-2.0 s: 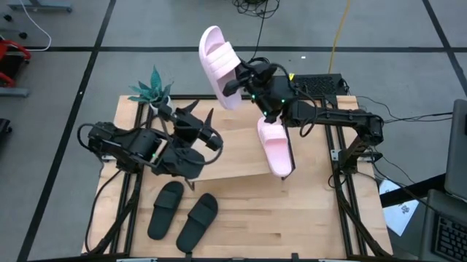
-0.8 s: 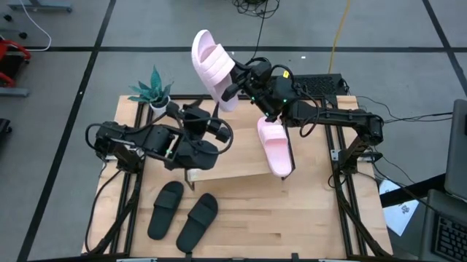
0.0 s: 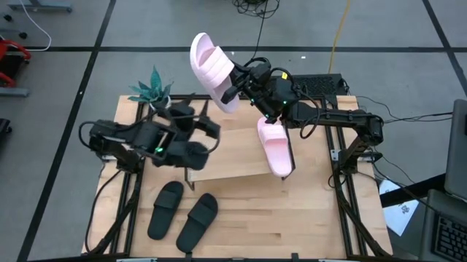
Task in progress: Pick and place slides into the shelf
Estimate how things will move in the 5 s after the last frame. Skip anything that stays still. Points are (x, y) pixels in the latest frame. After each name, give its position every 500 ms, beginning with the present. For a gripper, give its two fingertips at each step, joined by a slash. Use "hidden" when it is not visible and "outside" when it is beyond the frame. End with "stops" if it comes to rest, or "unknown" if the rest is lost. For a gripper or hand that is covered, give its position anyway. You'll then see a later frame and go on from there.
pink slide: (214, 73) (211, 79) (210, 88) (209, 99) (209, 111) (209, 115) stops
robot's left gripper: (195, 93)/(208, 98) (180, 81)/(195, 89) (188, 80)/(199, 93) (187, 80)/(195, 89) (193, 93)/(198, 98) (192, 105)/(195, 107) (185, 106)/(190, 107) (188, 114)/(193, 116) (191, 113)/(197, 115) (201, 115)/(203, 116) (198, 114)/(199, 114)
robot's right gripper: (228, 60)/(228, 60) (223, 65)/(223, 65) (218, 75)/(218, 75) (214, 90)/(214, 90) (213, 95)/(213, 95) (210, 100)/(210, 100) (209, 102)/(209, 102) (207, 105)/(207, 105) (207, 105)/(207, 105) (209, 104)/(209, 104) (211, 109)/(213, 105)

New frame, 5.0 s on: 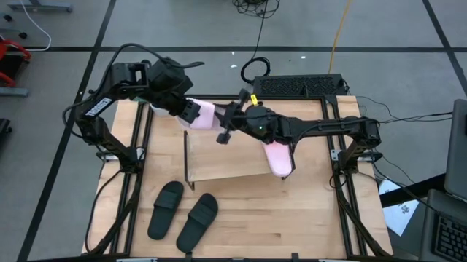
pink slide: (207, 115) (203, 96) (212, 114) (219, 133) (222, 142) (225, 152) (227, 156) (227, 151) (225, 156) (224, 154) (223, 153)
robot's left gripper: (198, 114)/(199, 114) (190, 98)/(190, 98) (199, 118)/(199, 118) (206, 137)/(206, 137) (211, 157)/(211, 157) (211, 158)/(211, 158) (213, 149)/(213, 149) (213, 145)/(213, 145) (211, 149)/(211, 149) (210, 149)/(210, 149) (208, 146)/(208, 146)
robot's right gripper: (211, 109)/(213, 105) (221, 128)/(224, 119) (280, 84)/(287, 76) (295, 75)/(305, 67) (287, 80)/(296, 73) (264, 121)/(269, 112) (272, 172)/(273, 165) (260, 195)/(263, 192) (261, 187)/(263, 185) (251, 181)/(254, 178) (251, 174)/(254, 172)

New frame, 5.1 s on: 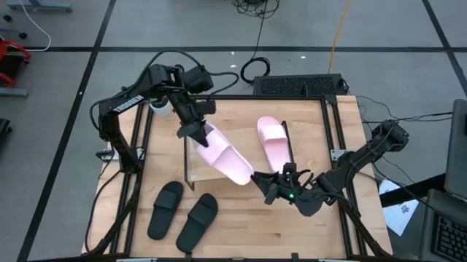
pink slide: (223, 153) (219, 157) (218, 161) (217, 161) (217, 159) (227, 154) (235, 147) (246, 143) (245, 159) (238, 162) (239, 159)
robot's left gripper: (207, 147)/(207, 147) (203, 155)/(203, 155) (202, 157)/(202, 157) (203, 155)/(203, 155) (204, 153)/(204, 153) (202, 150)/(201, 153) (190, 131)/(186, 135) (184, 106)/(185, 112) (192, 115)/(193, 121) (193, 119)/(195, 125) (194, 120)/(195, 126)
robot's right gripper: (251, 175)/(254, 172) (249, 175)/(252, 172) (245, 175)/(248, 172) (241, 176)/(243, 174) (241, 175)/(242, 174) (249, 170)/(251, 169) (255, 170)/(256, 170) (262, 169)/(263, 169) (257, 186)/(257, 186) (250, 187)/(250, 188) (249, 182)/(249, 183)

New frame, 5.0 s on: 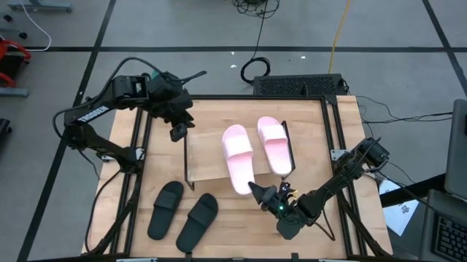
pink slide: (239, 159) (239, 157) (245, 152) (247, 150) stops
robot's right gripper: (249, 182)/(249, 183) (249, 178)/(249, 179) (254, 175)/(254, 176) (258, 171)/(258, 172) (260, 171)/(261, 172) (260, 169)/(262, 170) (260, 170)/(262, 171) (260, 170)/(262, 171) (259, 170)/(261, 172) (258, 174)/(261, 176) (258, 175)/(261, 176)

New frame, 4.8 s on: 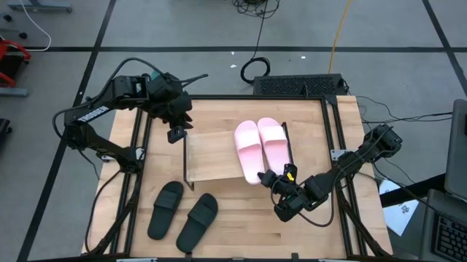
robot's left gripper: (192, 121)/(193, 127) (192, 121)/(193, 127) (192, 121)/(193, 127) (192, 121)/(193, 127) (192, 121)/(193, 127) (187, 127)/(188, 133) (186, 155)/(188, 160) (179, 179)/(182, 184) (182, 198)/(186, 202) (188, 197)/(192, 201) (188, 188)/(193, 192)
robot's right gripper: (258, 175)/(261, 176) (257, 175)/(260, 177) (257, 176)/(259, 177) (256, 175)/(260, 178) (259, 181)/(262, 184) (259, 189)/(261, 188) (264, 170)/(269, 165) (277, 155)/(283, 148) (280, 152)/(288, 144) stops

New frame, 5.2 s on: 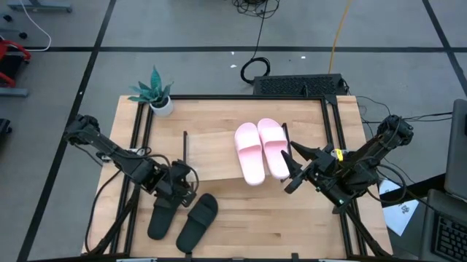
black slide: (166, 210) (166, 210) (166, 210) (166, 210) (166, 210) (166, 210) (166, 210) (166, 210) (166, 206) (167, 202) (168, 200)
robot's left gripper: (187, 185)/(191, 189) (189, 178)/(193, 182) (187, 173)/(191, 177) (185, 175)/(189, 179) (172, 194)/(176, 197) (155, 210)/(159, 214) (156, 214)/(160, 219) (159, 210)/(162, 215) (161, 205)/(164, 211) (162, 199)/(164, 204) (165, 195)/(168, 200)

